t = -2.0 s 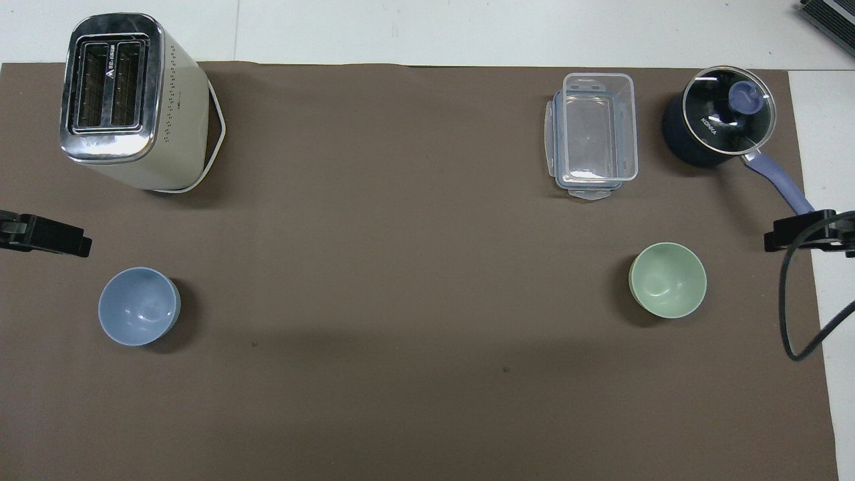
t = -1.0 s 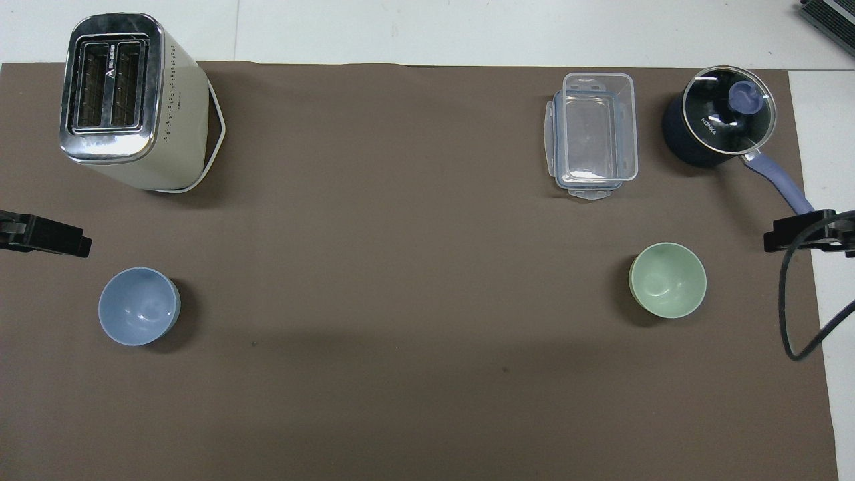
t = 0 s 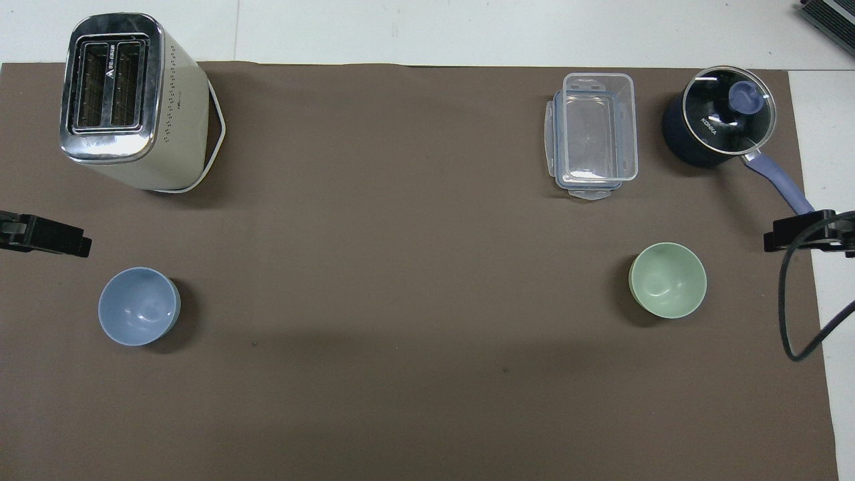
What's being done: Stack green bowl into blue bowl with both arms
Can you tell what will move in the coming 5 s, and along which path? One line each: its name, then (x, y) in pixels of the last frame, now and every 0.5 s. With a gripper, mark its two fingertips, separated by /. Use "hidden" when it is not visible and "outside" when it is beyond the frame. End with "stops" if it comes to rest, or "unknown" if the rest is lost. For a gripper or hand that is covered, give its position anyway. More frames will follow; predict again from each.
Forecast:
robot's left gripper: (73, 246)/outside (73, 246)/outside (74, 246)/outside (74, 246)/outside (75, 246)/outside (75, 244)/outside (70, 246)/(1, 245) (59, 254)/outside (95, 262)/(39, 259) (126, 277)/(78, 273) (124, 286)/(81, 283)

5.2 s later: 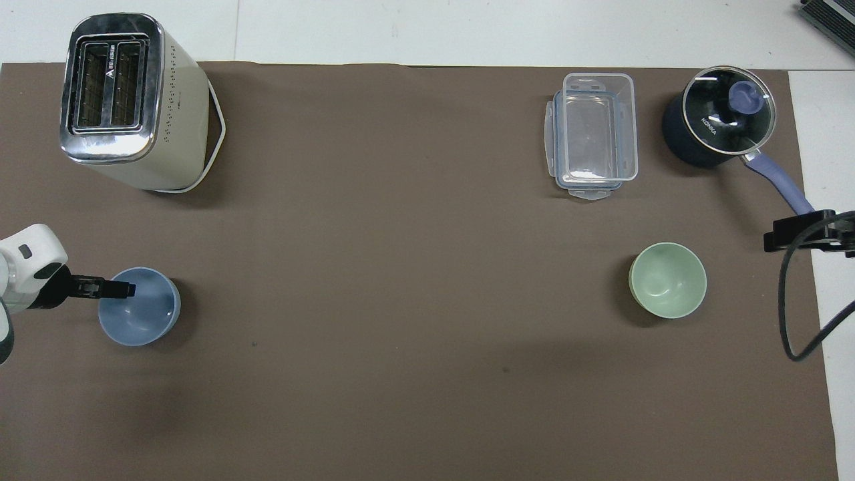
blue bowl: (139, 306) (139, 306) (144, 299) (168, 288) (298, 272) (366, 279) (394, 288) (404, 289) stops
robot's left gripper: (125, 288)/(84, 285) (120, 290)/(110, 290) (109, 288)/(107, 288) (163, 274)/(161, 274) (269, 265)/(267, 264) (337, 274)/(334, 274) (361, 283)/(359, 283) (371, 285)/(369, 285) (386, 283)/(353, 282) (360, 273)/(312, 271) (250, 249)/(194, 240)

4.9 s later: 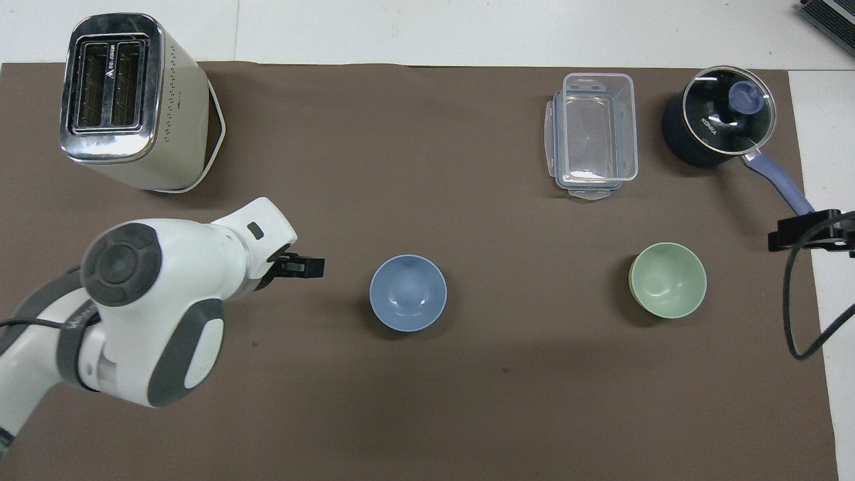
green bowl: (668, 279) (668, 279) (668, 279) (668, 279) (673, 276) (681, 269) (608, 256) (493, 267) (439, 280) (418, 283) (404, 287)
robot's left gripper: (283, 258)/(229, 251) (144, 211)/(75, 197) (111, 187)/(38, 172) (91, 208)/(18, 195) (67, 214)/outside stops
robot's right gripper: (850, 245)/(773, 239) (778, 238)/(718, 240) (732, 251)/(683, 256) (731, 269)/(685, 275) (708, 273)/(695, 275) (721, 262)/(719, 263) (647, 246)/(645, 246) (537, 263)/(535, 264) (483, 278)/(481, 278) (460, 288)/(458, 288) (446, 281)/(444, 281)

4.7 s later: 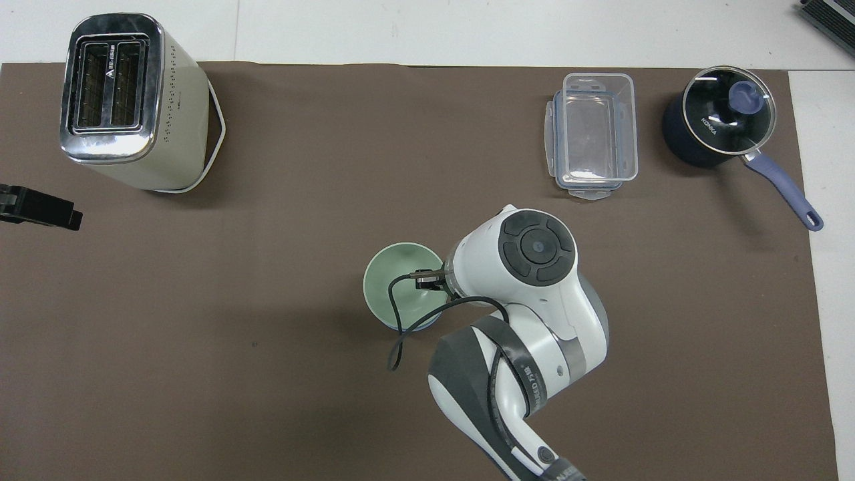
robot's right gripper: (448, 284)/(446, 284) (443, 287)/(441, 287) (443, 289)/(441, 289) (445, 287)/(443, 287) (446, 289)/(444, 289) (452, 288)/(438, 289) (509, 251)/(456, 247) (629, 210)/(569, 196) (766, 221)/(691, 203) (846, 240)/(766, 233) (845, 248)/(767, 241)

